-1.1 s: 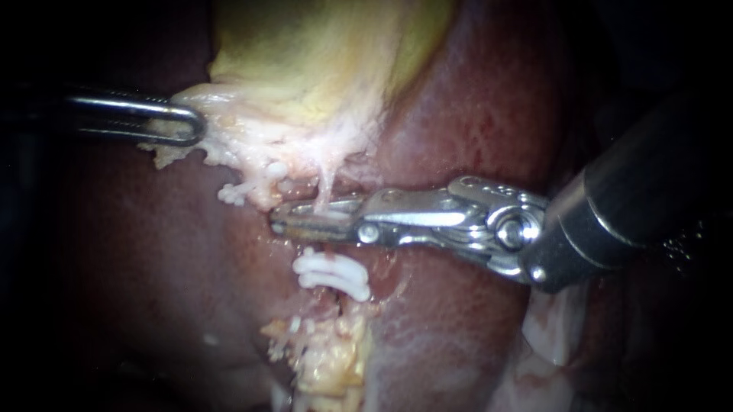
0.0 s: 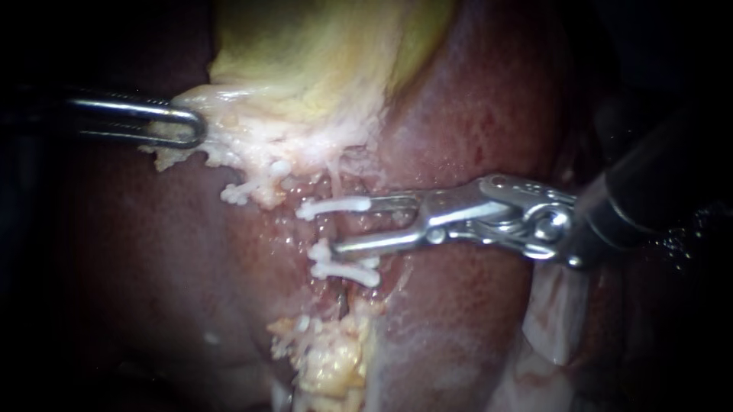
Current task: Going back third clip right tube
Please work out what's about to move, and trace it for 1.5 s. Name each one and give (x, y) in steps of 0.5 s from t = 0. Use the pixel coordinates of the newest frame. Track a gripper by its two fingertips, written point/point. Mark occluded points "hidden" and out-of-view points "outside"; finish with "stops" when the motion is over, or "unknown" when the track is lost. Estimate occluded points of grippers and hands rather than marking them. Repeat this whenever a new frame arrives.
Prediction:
white surgical clip: (333, 207) (333, 207) (345, 208) (363, 208)
yellow-green gallbladder: (312, 79) (312, 79) (319, 81) (330, 85)
left gripper: (205, 127)/(202, 135) (204, 128)/(201, 136) (224, 139)/(220, 147) (252, 154)/(247, 164)
right gripper: (333, 203)/(333, 251) (404, 207)/(404, 275) (442, 203)/(446, 276) (448, 199)/(452, 272)

